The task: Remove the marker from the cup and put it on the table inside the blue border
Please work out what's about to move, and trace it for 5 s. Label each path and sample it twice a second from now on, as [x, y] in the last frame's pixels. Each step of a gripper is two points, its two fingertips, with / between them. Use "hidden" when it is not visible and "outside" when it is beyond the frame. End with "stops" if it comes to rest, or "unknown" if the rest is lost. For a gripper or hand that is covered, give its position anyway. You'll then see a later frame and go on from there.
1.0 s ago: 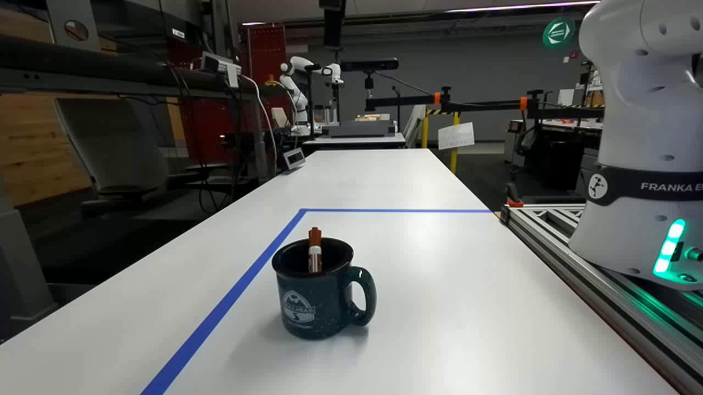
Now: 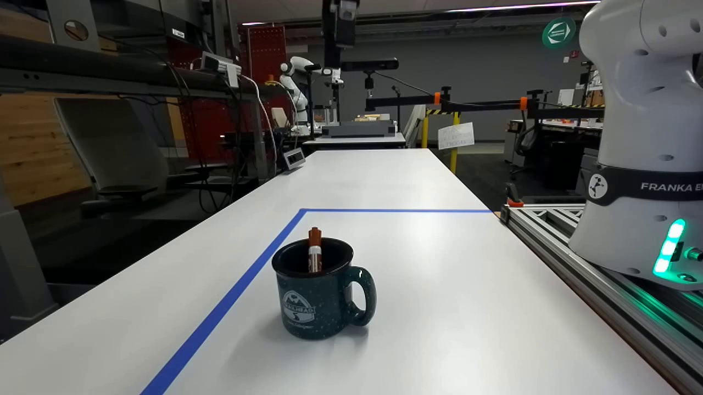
brown and white marker: [315, 267] [315, 267] [315, 267] [315, 267] [315, 267] [315, 267] [315, 267] [315, 267] [315, 267] [313, 265] [309, 238]
gripper: [332, 69]/[345, 51] [322, 119]/[355, 116] [318, 130]/[358, 128] [297, 150]/[350, 152] [285, 180]/[346, 183] [286, 201]/[348, 203] [299, 217]/[340, 216] [307, 227]/[327, 226] [303, 233]/[329, 232] [307, 236]/[320, 235] [303, 207]/[316, 206]

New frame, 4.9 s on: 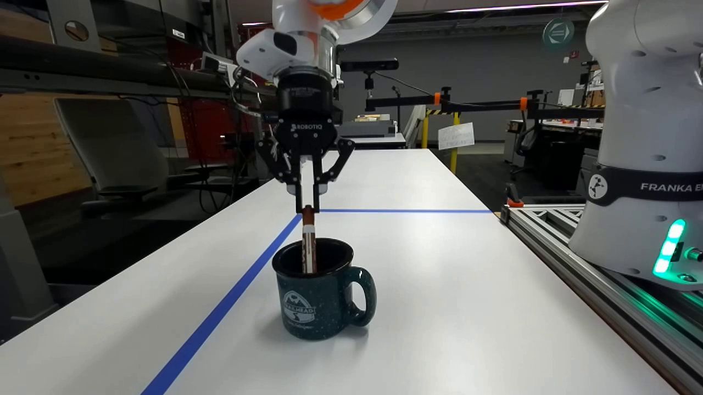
brown and white marker: [309, 246] [313, 186] [311, 175] [309, 194] [311, 225] [317, 248] hidden hidden hidden hidden [285, 261]
gripper: [304, 215]/[317, 214] [311, 153]/[323, 154] [319, 133]/[328, 135] [313, 166]/[322, 169] [314, 197]/[323, 199] [320, 224]/[329, 226] [323, 237]/[345, 239] [302, 210]/[348, 212] [294, 170]/[332, 172] [302, 151]/[329, 149] [304, 151]/[330, 150]

